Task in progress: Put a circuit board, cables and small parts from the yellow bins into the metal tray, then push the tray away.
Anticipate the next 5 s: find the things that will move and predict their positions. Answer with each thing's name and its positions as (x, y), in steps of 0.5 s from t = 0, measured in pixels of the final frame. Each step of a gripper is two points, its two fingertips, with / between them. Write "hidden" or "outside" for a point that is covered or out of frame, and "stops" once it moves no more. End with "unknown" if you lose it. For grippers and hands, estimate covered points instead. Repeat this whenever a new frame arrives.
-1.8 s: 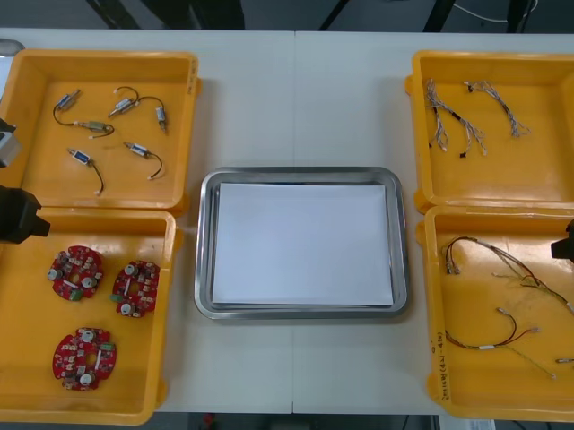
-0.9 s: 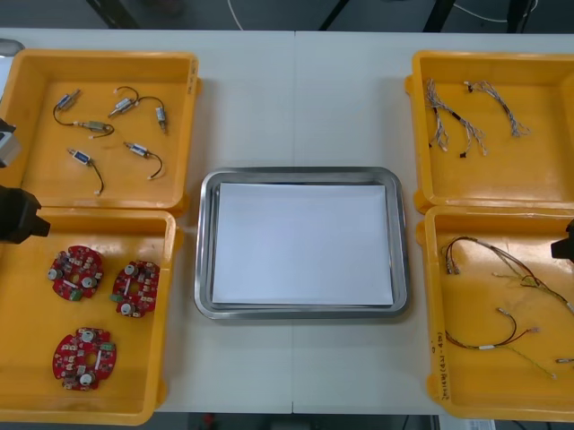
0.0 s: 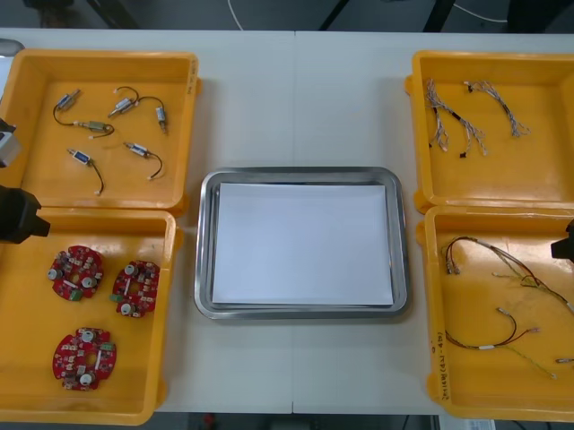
left gripper: (50, 224)/(47, 236) (50, 224)/(47, 236) (50, 224)/(47, 236) (50, 224)/(47, 236) (50, 224)/(47, 236) (50, 224)/(47, 236) (50, 224)/(47, 237) (50, 225)/(47, 237) (55, 231)/(50, 243) (62, 243)/(58, 254) (68, 255)/(63, 267)

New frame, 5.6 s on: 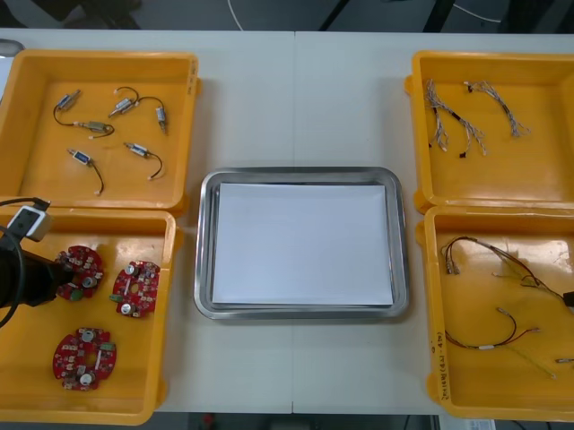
red round circuit board: (75, 273) (74, 275) (72, 278) (80, 262) (153, 239) (205, 241) (234, 256) (251, 266) stops
red, black and yellow cable: (561, 314) (561, 314) (561, 314) (560, 312) (558, 300) (564, 280) (569, 267) (568, 256) (553, 255) (537, 251) (482, 235)
left gripper: (74, 271)/(68, 282) (69, 273)/(65, 284) (65, 276)/(61, 285) (70, 258)/(67, 266) (145, 234)/(141, 242) (198, 236)/(195, 243) (227, 251)/(223, 257) (245, 261)/(241, 267) (246, 258)/(237, 270) (227, 242)/(214, 259) (190, 200)/(176, 215)
right gripper: (563, 293)/(565, 305) (556, 301)/(558, 313) (549, 308)/(551, 320) (557, 308)/(558, 318) (562, 306)/(563, 314) outside outside outside (570, 254)/(572, 260) (549, 244)/(551, 250) (496, 223)/(497, 230)

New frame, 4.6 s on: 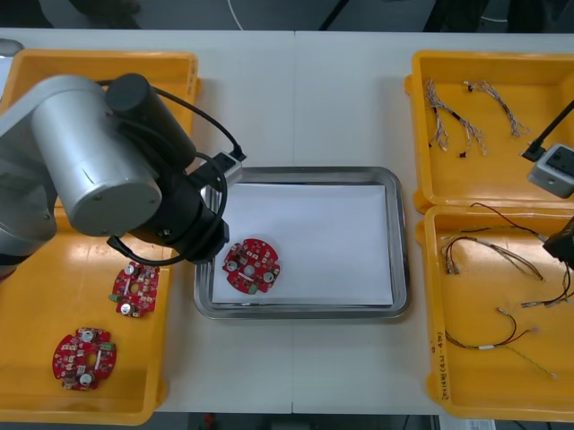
red, black and yellow cable: (534, 250) (469, 231) (414, 234) (369, 242) (349, 249) (337, 257) (334, 263) stops
left gripper: (222, 238)/(208, 256) (181, 191)/(168, 205) (135, 168)/(125, 181) (95, 152)/(88, 164) (87, 132)/(81, 144) (79, 114)/(74, 125) (74, 105)/(68, 117) (67, 94)/(62, 106) (61, 89)/(56, 100) (76, 91)/(69, 105) (77, 98)/(70, 110)
right gripper: (544, 242)/(545, 248) (484, 218)/(485, 225) (426, 220)/(427, 228) (377, 229)/(377, 237) (357, 236)/(357, 243) (344, 244)/(344, 251) (340, 248)/(340, 255) (341, 249)/(341, 256) (341, 247)/(341, 261) (346, 237)/(346, 254) (372, 203)/(370, 219)

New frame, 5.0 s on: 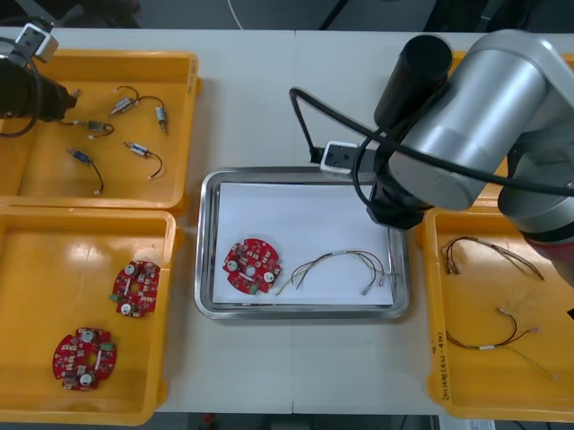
small solenoid with black lead: (65, 105) (65, 105) (65, 105) (65, 105) (64, 105) (65, 106) (68, 109) (71, 112) (70, 117) (67, 121) (69, 122)
small solenoid with black lead: (97, 128) (97, 128) (97, 128) (97, 128) (96, 128) (98, 128) (102, 127) (107, 126) stops
left gripper: (77, 98)/(70, 110) (80, 99)/(73, 112) (82, 98)/(76, 111) (80, 102)/(75, 115) (78, 109)/(73, 120) (75, 110)/(71, 118) (74, 111)/(70, 118) (73, 112)/(69, 118) (70, 115)/(66, 122) (67, 118)/(63, 126) (69, 113)/(64, 122)
right gripper: (372, 203)/(370, 219) (429, 149)/(434, 163) (491, 114)/(498, 125) (526, 92)/(533, 103) (535, 70)/(541, 81) (532, 62)/(535, 73) (529, 61)/(531, 73) (527, 61)/(526, 73) (523, 66)/(522, 77) (518, 75)/(516, 86) (511, 87)/(509, 97)

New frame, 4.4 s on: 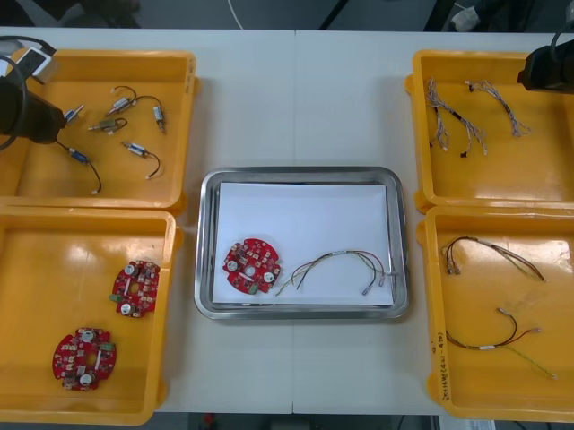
small solenoid with black lead: (66, 121) (69, 122) (71, 123) (74, 125) (74, 125) (76, 126) (78, 128) (79, 121) (92, 113) (127, 112) (180, 127)
white wire bundle: (500, 105) (500, 105) (500, 105) (500, 105) (500, 105) (501, 102) (502, 98) (517, 98) (538, 103) (550, 82) (520, 59)
left gripper: (66, 119)/(63, 126) (68, 114)/(64, 123) (71, 110)/(65, 120) (73, 105)/(66, 116) (86, 120)/(79, 131) (88, 124)/(82, 133) (88, 125)/(83, 133) (87, 118)/(83, 125) (101, 110)/(97, 117) (136, 108)/(131, 114) (188, 124)/(184, 130)
right gripper: (519, 73)/(518, 83) (513, 84)/(511, 95) (506, 96)/(504, 106) (500, 107)/(497, 117) (500, 108)/(498, 117) (502, 106)/(500, 115) (504, 104)/(503, 112) (524, 94)/(523, 101) (549, 94)/(550, 100) (564, 74)/(565, 81) (535, 49)/(536, 56)

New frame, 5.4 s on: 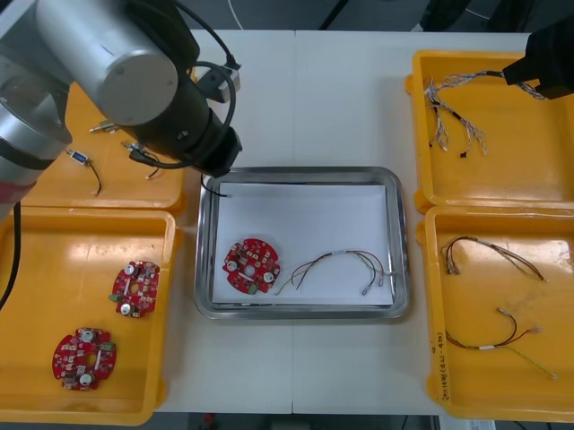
small solenoid with black lead: (217, 167) (239, 202) (241, 209) (243, 216) stops
white wire bundle: (484, 82) (474, 99) (480, 104) (485, 110) (457, 129) (421, 152) (383, 180) (356, 198) (345, 202) (334, 207) (323, 213)
left gripper: (225, 164)/(221, 170) (246, 199)/(241, 205) (249, 205)/(243, 212) (251, 210)/(245, 219) (225, 179)/(215, 189) (190, 139)/(178, 149) (132, 129)/(105, 140) (98, 127)/(63, 139) (97, 134)/(66, 150) (95, 143)/(67, 160) (92, 153)/(65, 169)
right gripper: (502, 71)/(505, 78) (494, 89)/(497, 96) (499, 93)/(502, 100) (505, 98)/(507, 105) (472, 117)/(475, 124) (430, 140)/(432, 147) (387, 170)/(388, 177) (357, 190)/(358, 197) (349, 194)/(350, 201) (340, 200)/(341, 207) (331, 208)/(332, 215)

